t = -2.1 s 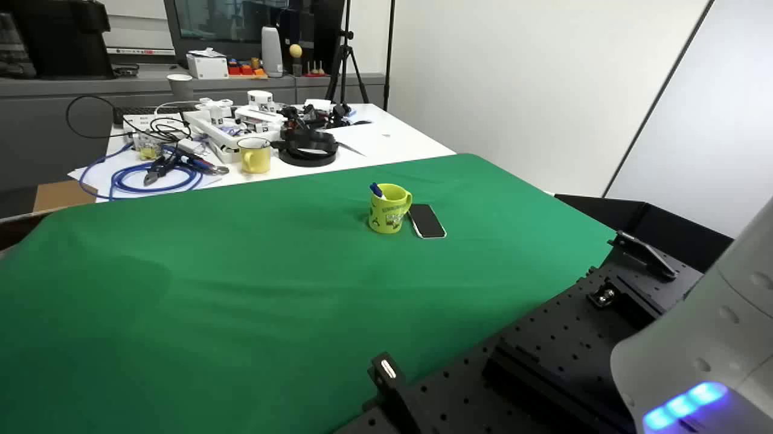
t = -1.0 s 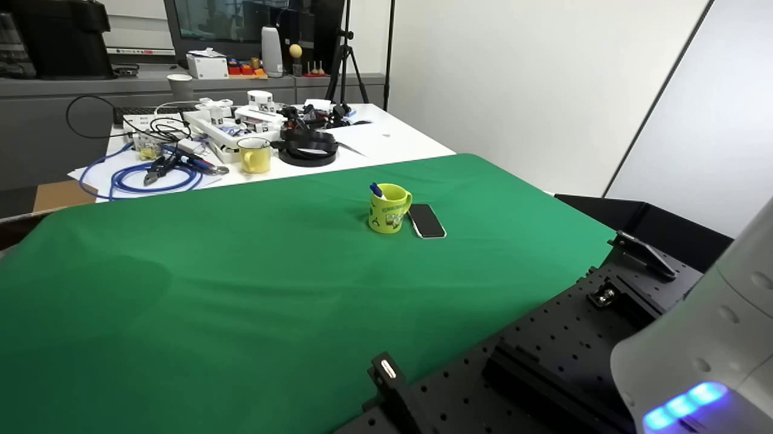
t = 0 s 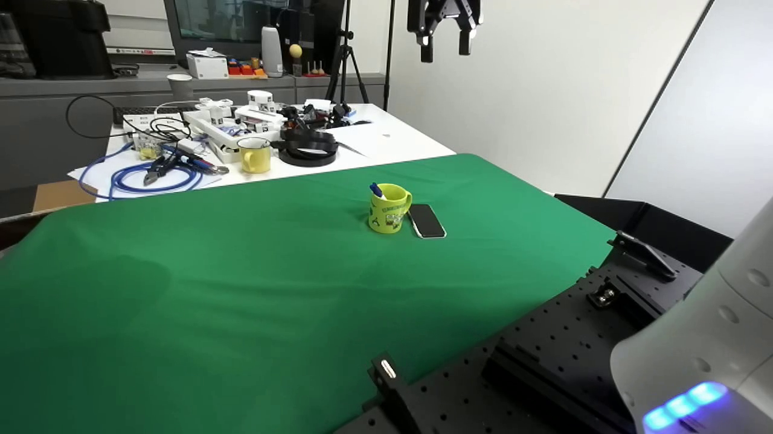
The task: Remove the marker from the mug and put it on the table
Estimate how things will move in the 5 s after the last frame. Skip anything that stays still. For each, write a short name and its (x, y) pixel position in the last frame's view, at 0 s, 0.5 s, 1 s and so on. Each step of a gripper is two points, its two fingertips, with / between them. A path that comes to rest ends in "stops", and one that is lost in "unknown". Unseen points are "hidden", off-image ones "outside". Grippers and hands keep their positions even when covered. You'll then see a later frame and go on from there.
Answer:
gripper: (462, 54)/(428, 61) (436, 69)/(419, 77) (413, 81)/(411, 95) (409, 85)/(412, 101) (404, 96)/(410, 113) (392, 148)/(400, 166) (385, 166)/(394, 185) (376, 167)/(384, 187) (369, 175)/(378, 195) (368, 188)/(373, 199) (369, 191)/(370, 194)

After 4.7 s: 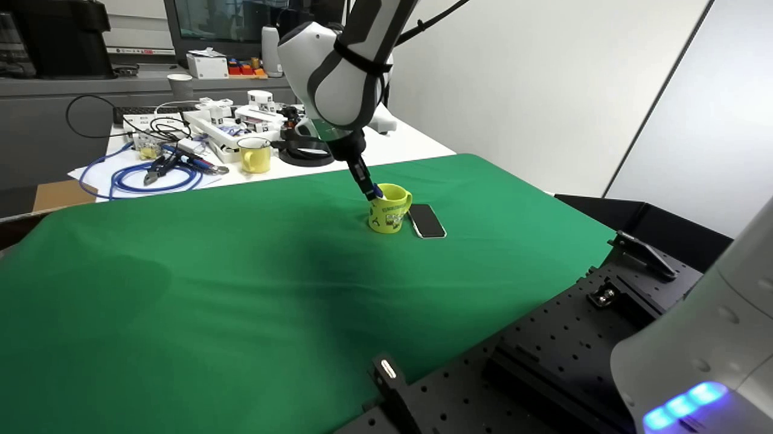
white marker with blue cap: (386, 204) (388, 205) (391, 206) (392, 206) (392, 206) (393, 205) (393, 195) (390, 184) (353, 172) (316, 161) (304, 188)
gripper: (368, 190)/(371, 197) (369, 188)/(372, 196) (376, 186)/(379, 194) (377, 182)/(385, 197) (374, 185)/(393, 197) (379, 190)/(389, 195) (380, 192)/(385, 194) (378, 164)/(383, 167) (358, 131)/(363, 133) (299, 131)/(306, 136) (280, 176)/(288, 182)

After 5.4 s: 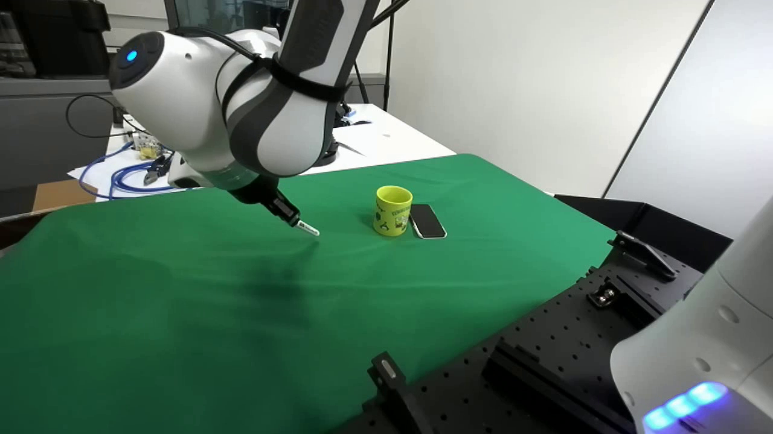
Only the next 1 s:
white marker with blue cap: (304, 227) (319, 252) (336, 270)
gripper: (285, 215)/(292, 221) (298, 248)/(305, 255) (311, 263)/(317, 271)

